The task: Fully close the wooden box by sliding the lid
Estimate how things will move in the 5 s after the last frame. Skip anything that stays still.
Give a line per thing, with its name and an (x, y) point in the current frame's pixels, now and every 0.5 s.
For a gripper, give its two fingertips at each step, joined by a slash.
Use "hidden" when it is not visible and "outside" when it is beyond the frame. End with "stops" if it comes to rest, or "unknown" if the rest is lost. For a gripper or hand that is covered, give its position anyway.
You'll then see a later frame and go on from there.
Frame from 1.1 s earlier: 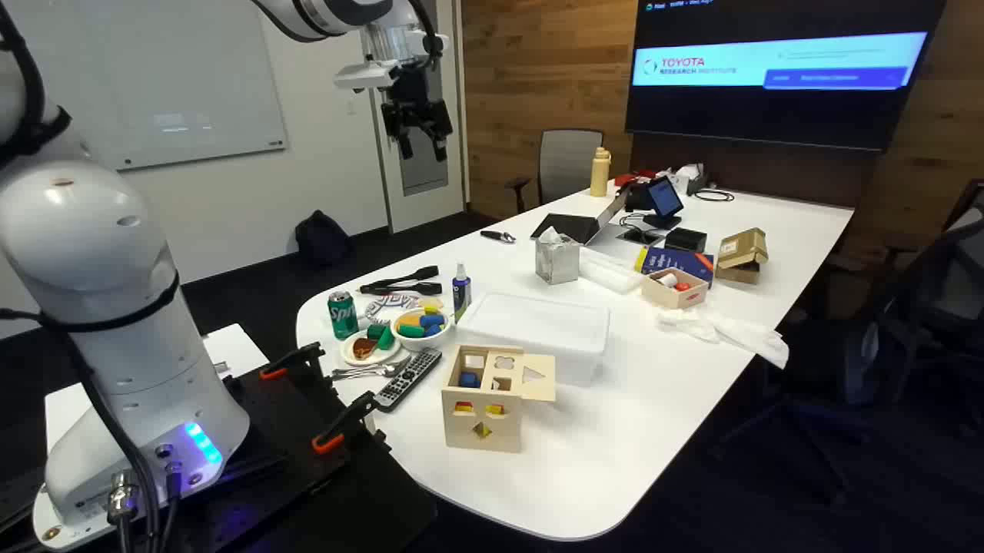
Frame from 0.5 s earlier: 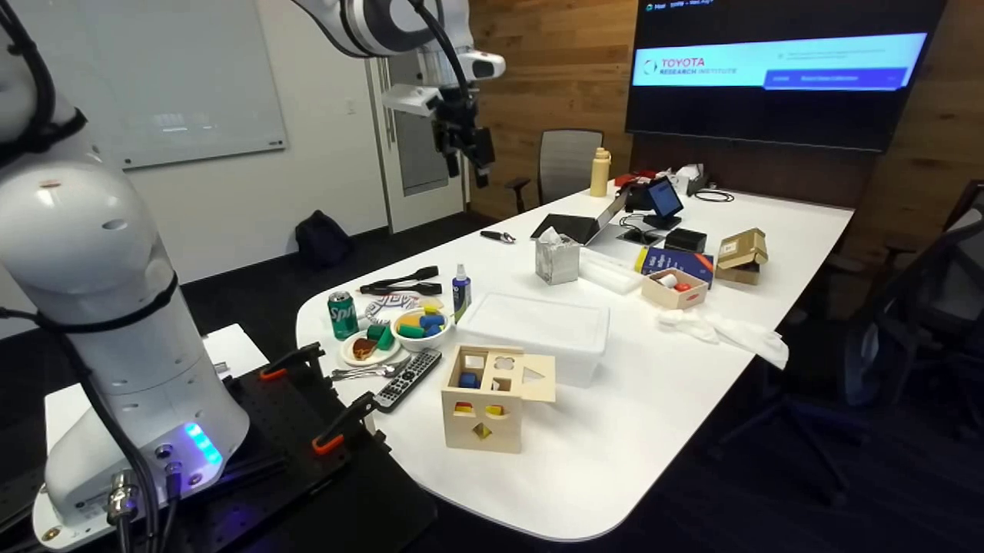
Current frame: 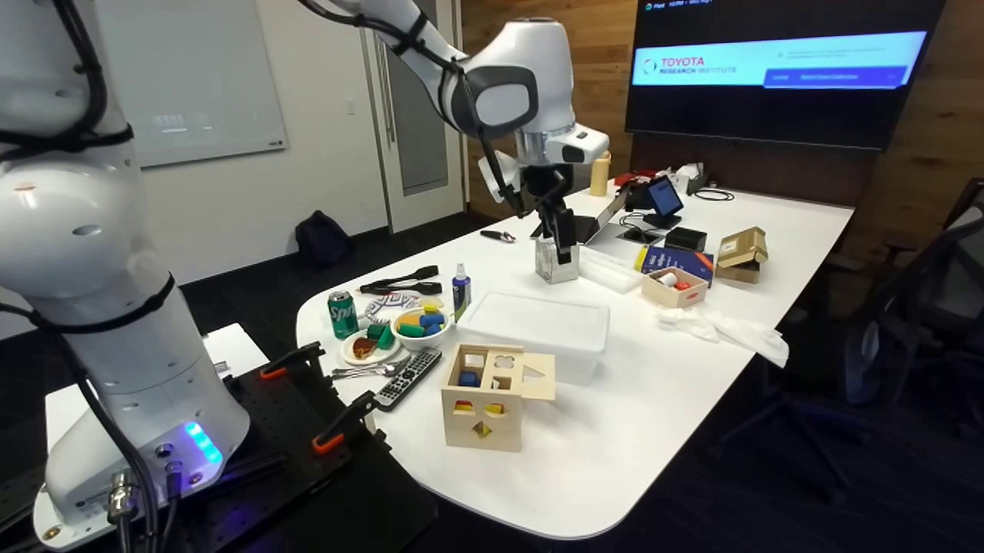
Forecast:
wooden sliding lid with shape cutouts: (520, 373) (520, 373) (520, 373) (518, 373) (514, 373) (510, 373) (501, 373) (494, 372) stops
gripper: (564, 260)/(548, 237) (570, 323)/(573, 294) (560, 364)/(572, 335) (561, 378)/(575, 348) (569, 383)/(581, 353) (562, 379)/(572, 350) (544, 379)/(555, 352) (528, 364)/(540, 339) (537, 363)/(548, 337) (537, 382)/(547, 356) (535, 380)/(544, 354)

